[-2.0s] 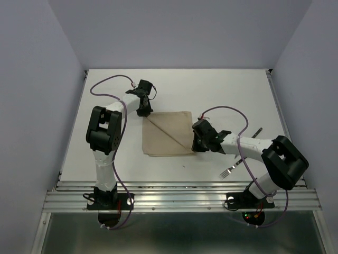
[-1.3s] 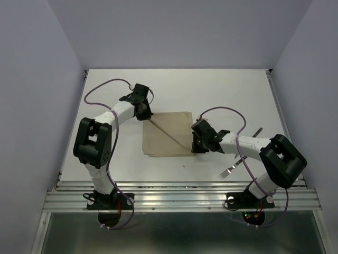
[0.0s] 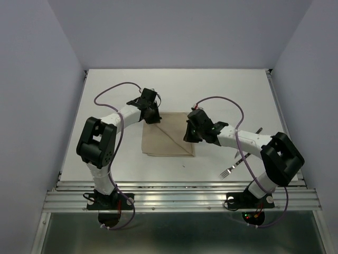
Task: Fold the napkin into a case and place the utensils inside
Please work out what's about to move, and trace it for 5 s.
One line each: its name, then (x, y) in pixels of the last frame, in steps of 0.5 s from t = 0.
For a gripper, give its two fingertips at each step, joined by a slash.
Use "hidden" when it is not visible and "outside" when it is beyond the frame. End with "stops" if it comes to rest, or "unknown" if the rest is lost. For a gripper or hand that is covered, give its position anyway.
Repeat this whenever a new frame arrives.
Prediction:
beige cloth napkin: (168, 134) (168, 134) (168, 134) (168, 134) (161, 130) (161, 130) (161, 130) (161, 130) (162, 131) stops
robot's left gripper: (160, 122)/(160, 122) (169, 129)/(169, 129) (168, 129)/(168, 129) (162, 115)/(162, 115) (150, 119)/(154, 118) (170, 142)/(178, 145) (174, 152)/(180, 154) (177, 151)/(177, 151) (178, 148)/(178, 148) (180, 148)/(180, 148) (178, 153)/(178, 153)
robot's right gripper: (184, 139)/(184, 139) (191, 148)/(191, 148) (196, 148)/(196, 148) (193, 151)/(193, 151) (186, 149)/(186, 148) (214, 143)/(217, 144) (214, 145)/(218, 147) (215, 145)/(219, 146) (203, 140)/(212, 143) (187, 127)/(196, 133) (185, 124)/(190, 129)

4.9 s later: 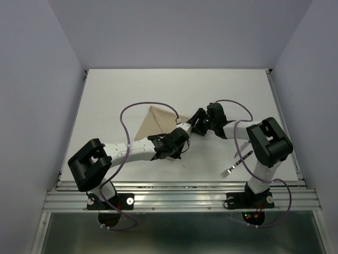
beige cloth napkin: (163, 132) (161, 133) (158, 133) (157, 133) (159, 133) (161, 132) (173, 129) (186, 125) (224, 140) (222, 149) (205, 144)
robot's left gripper: (178, 152)/(178, 152) (177, 154)/(177, 154) (176, 153)/(176, 153) (176, 153)/(176, 153) (175, 152)/(175, 152) (175, 152)/(175, 152) (177, 149)/(177, 149) (185, 138)/(185, 138) (213, 158)/(213, 158) (211, 155)/(211, 155) (177, 141)/(177, 141)
robot's right gripper: (185, 124)/(191, 129) (184, 123)/(188, 127) (182, 122)/(186, 125) (180, 121)/(185, 126) (182, 125)/(182, 125) (187, 128)/(187, 128) (195, 121)/(195, 121) (209, 110)/(209, 110) (238, 115)/(238, 115) (230, 115)/(230, 115) (194, 113)/(194, 113)

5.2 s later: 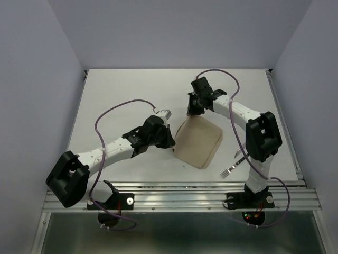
beige cloth napkin: (198, 141) (194, 141) (190, 142) (188, 143) stops
robot's left gripper: (175, 143)/(175, 143) (171, 149)/(171, 149) (164, 156)/(164, 156) (156, 159)/(168, 157) (157, 139)/(167, 137) (158, 122)/(170, 119) (159, 126)/(166, 125) (160, 124)/(166, 123) (160, 124)/(167, 122) (165, 121)/(165, 121) (165, 123)/(165, 123)
robot's right gripper: (189, 113)/(189, 113) (181, 116)/(181, 116) (172, 124)/(172, 124) (163, 122)/(171, 121) (184, 106)/(192, 107) (209, 127)/(217, 129) (210, 130)/(219, 133) (210, 131)/(219, 133) (210, 131)/(218, 133) (210, 131)/(218, 133) (209, 134)/(218, 137)

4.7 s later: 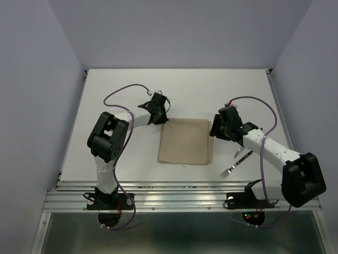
robot's left gripper: (165, 121)/(165, 121) (165, 124)/(165, 124) (166, 124)/(166, 124) (166, 124)/(166, 124) (165, 124)/(167, 124) (163, 121)/(165, 120) (166, 121)/(168, 121) (191, 119)/(191, 119) (197, 121)/(197, 121) stops
robot's right gripper: (210, 132)/(219, 134) (210, 131)/(219, 134) (208, 126)/(212, 128) (209, 122)/(209, 122) (206, 121)/(214, 124) (210, 115)/(215, 117) (205, 121)/(205, 121) (207, 122)/(207, 122) (206, 119)/(217, 122) (208, 123)/(214, 125) (208, 124)/(208, 124)

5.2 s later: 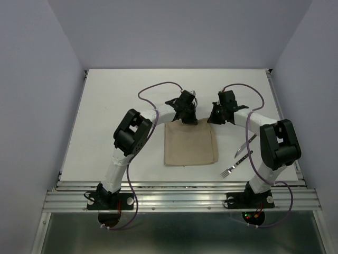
beige cloth napkin: (190, 142) (189, 143) (186, 144) (187, 144) (189, 143) (187, 143) (186, 143) (185, 141) (181, 140) (178, 141) (178, 141)
robot's left gripper: (197, 123)/(197, 123) (197, 123)/(197, 123) (194, 124)/(194, 124) (185, 126)/(185, 126) (185, 126)/(185, 126) (185, 126)/(185, 126) (185, 126)/(185, 126) (179, 122)/(179, 122) (175, 121)/(175, 121) (179, 118)/(179, 118) (185, 126)/(191, 126)
robot's right gripper: (207, 121)/(207, 121) (200, 122)/(200, 122) (196, 122)/(196, 122) (197, 122)/(197, 122) (195, 120)/(195, 120) (192, 120)/(192, 120) (192, 121)/(192, 121) (190, 118)/(190, 118) (194, 121)/(194, 121) (200, 130)/(200, 130) (200, 130)/(200, 130)

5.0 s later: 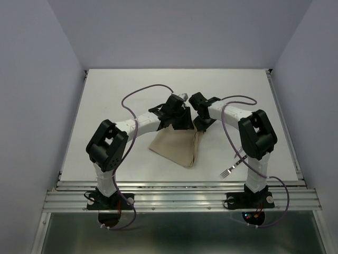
beige cloth napkin: (178, 141) (178, 141) (178, 141) (178, 141) (178, 141) (176, 141) (176, 141) (176, 140) (175, 139) (173, 137) (171, 136)
robot's left gripper: (187, 128)/(193, 128) (187, 139)/(197, 138) (188, 144)/(198, 144) (193, 143)/(200, 143) (195, 145)/(195, 145) (195, 144)/(195, 144) (194, 141)/(194, 141) (190, 139)/(190, 139) (189, 137)/(189, 137) (185, 133)/(185, 133) (180, 133)/(180, 133)
robot's right gripper: (200, 130)/(200, 130) (200, 130)/(200, 130) (200, 130)/(200, 130) (200, 130)/(200, 130) (199, 130)/(199, 130) (192, 123)/(197, 127) (200, 122)/(207, 127) (203, 125)/(210, 129) (202, 126)/(210, 129) (202, 126)/(209, 129) (198, 120)/(206, 123)

